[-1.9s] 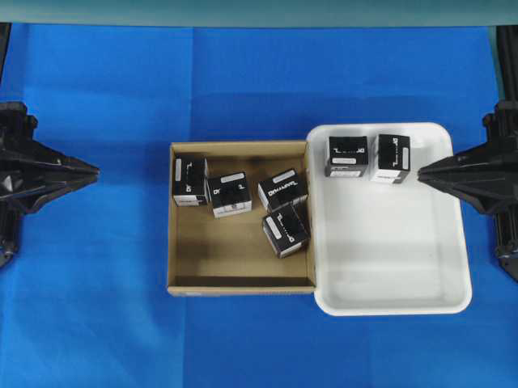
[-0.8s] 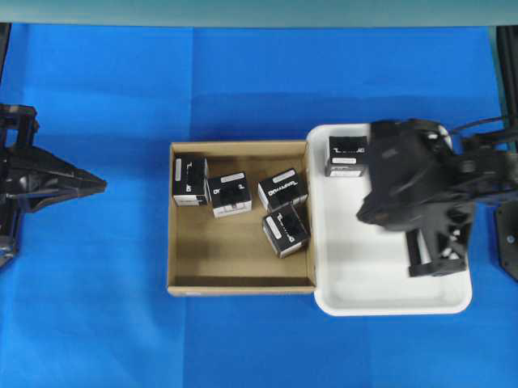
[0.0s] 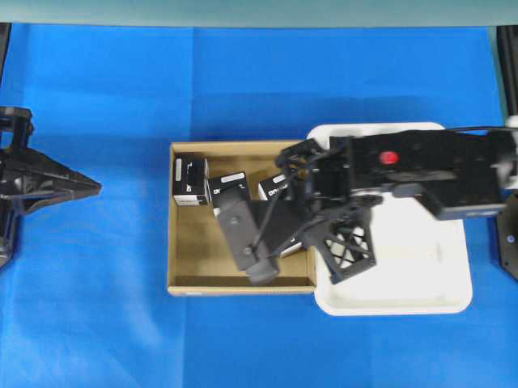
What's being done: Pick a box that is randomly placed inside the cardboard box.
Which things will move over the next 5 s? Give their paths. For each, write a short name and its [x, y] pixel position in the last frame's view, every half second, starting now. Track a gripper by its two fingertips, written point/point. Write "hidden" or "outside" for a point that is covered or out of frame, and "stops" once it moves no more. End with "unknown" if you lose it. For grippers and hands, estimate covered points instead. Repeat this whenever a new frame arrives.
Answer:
small black box with white label: [286, 230] [286, 230] hidden hidden hidden hidden [282, 224] hidden [394, 169] [391, 179] [379, 192]
robot's left gripper: [99, 187]/[99, 187] [96, 194]/[96, 194] [89, 192]/[89, 192] [89, 192]/[89, 192] [89, 194]/[89, 194] [88, 194]/[88, 194] [85, 192]/[85, 193] [84, 192]/[84, 192] [84, 189]/[84, 189] [85, 180]/[85, 180] [86, 179]/[86, 179]
robot's right gripper: [304, 231]/[302, 225] [295, 240]/[279, 212] [281, 255]/[251, 207] [280, 257]/[251, 211] [293, 254]/[264, 211] [291, 255]/[266, 215] [277, 250]/[260, 211] [303, 214]/[288, 165] [374, 194]/[364, 144] [392, 200]/[383, 152] [366, 213]/[360, 168]

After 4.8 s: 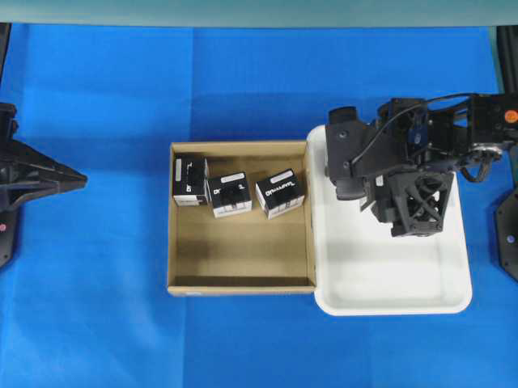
small black box with white label: [387, 189] [368, 197] [352, 204] [348, 207] stops
robot's left gripper: [85, 179]/[85, 179] [87, 180]/[87, 180] [87, 180]/[87, 180] [87, 179]/[87, 179] [87, 180]/[87, 180] [86, 184]/[86, 184] [86, 192]/[86, 192] [86, 192]/[86, 192] [82, 191]/[82, 191] [76, 190]/[76, 190] [72, 191]/[72, 191]
robot's right gripper: [375, 207]/[368, 160] [358, 218]/[352, 175] [344, 225]/[338, 185] [339, 228]/[334, 188] [340, 228]/[334, 188] [337, 231]/[330, 181] [319, 214]/[315, 161] [300, 198]/[301, 135] [314, 207]/[315, 141] [351, 208]/[350, 138] [378, 213]/[375, 143]

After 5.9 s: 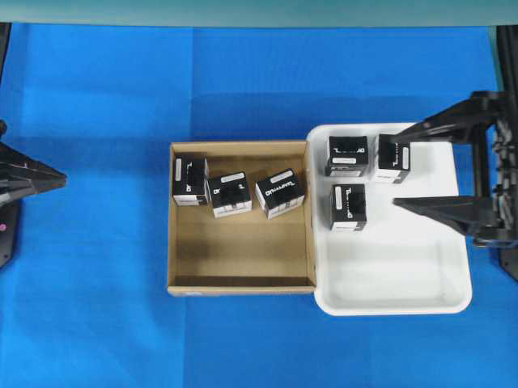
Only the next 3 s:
robot's left gripper: [62, 178]/[62, 178] [66, 182]/[66, 182] [72, 184]/[72, 184] [72, 187]/[72, 187] [73, 190]/[73, 190] stops
robot's right gripper: [398, 208]/[396, 137] [444, 209]/[440, 136] [440, 216]/[436, 146] [456, 218]/[451, 149] stops

